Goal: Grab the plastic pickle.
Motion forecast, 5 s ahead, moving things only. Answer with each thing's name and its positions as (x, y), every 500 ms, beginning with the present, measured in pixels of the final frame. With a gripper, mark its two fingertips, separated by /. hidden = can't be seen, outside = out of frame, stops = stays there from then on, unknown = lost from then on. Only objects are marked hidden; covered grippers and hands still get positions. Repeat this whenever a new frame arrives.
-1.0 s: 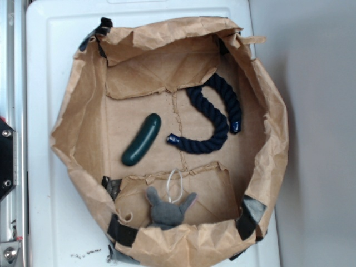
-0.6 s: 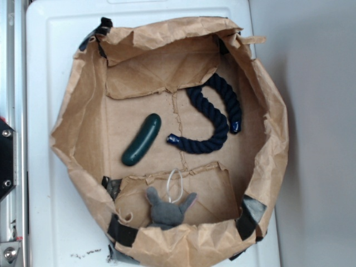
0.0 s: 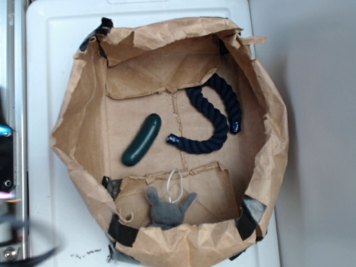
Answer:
green plastic pickle: (142, 140) hidden (142, 140) (142, 140) (142, 140) (142, 140) (142, 140) (142, 140) (142, 140) (139, 137) (134, 134)
black robot gripper: outside (160, 194)/(146, 144) (174, 193)/(164, 143) (156, 164)/(147, 116) (149, 148)/(138, 103) (173, 148)/(157, 107) (172, 158)/(152, 118) (162, 164)/(142, 124) (166, 160)/(145, 121) (163, 153)/(140, 117) (160, 147)/(131, 114)

